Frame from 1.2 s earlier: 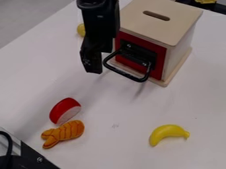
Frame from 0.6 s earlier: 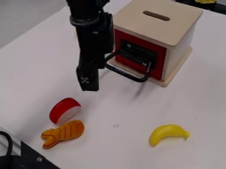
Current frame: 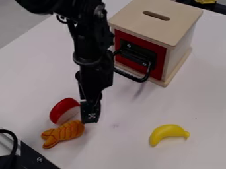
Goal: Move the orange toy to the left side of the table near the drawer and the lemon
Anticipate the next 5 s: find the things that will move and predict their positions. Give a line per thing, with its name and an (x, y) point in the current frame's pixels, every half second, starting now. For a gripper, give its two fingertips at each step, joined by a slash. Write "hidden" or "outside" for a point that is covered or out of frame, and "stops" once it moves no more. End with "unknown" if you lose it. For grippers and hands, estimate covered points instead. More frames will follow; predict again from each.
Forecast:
orange toy shrimp: (64, 133) (64, 133) (63, 132) (62, 130) (62, 115) (60, 79) (58, 43) (62, 43) (65, 49) (67, 54) (67, 57)
red and white toy sushi: (65, 111) (62, 110) (59, 109) stops
black robot gripper: (90, 121)/(87, 99) (79, 134)/(77, 111) (69, 141)/(67, 119) (66, 139)/(65, 122) (66, 123)/(65, 108) (64, 86)/(63, 73) (62, 49)/(60, 38) (66, 48)/(65, 39) (69, 53)/(68, 44) (71, 59)/(69, 50) (70, 63)/(68, 52)

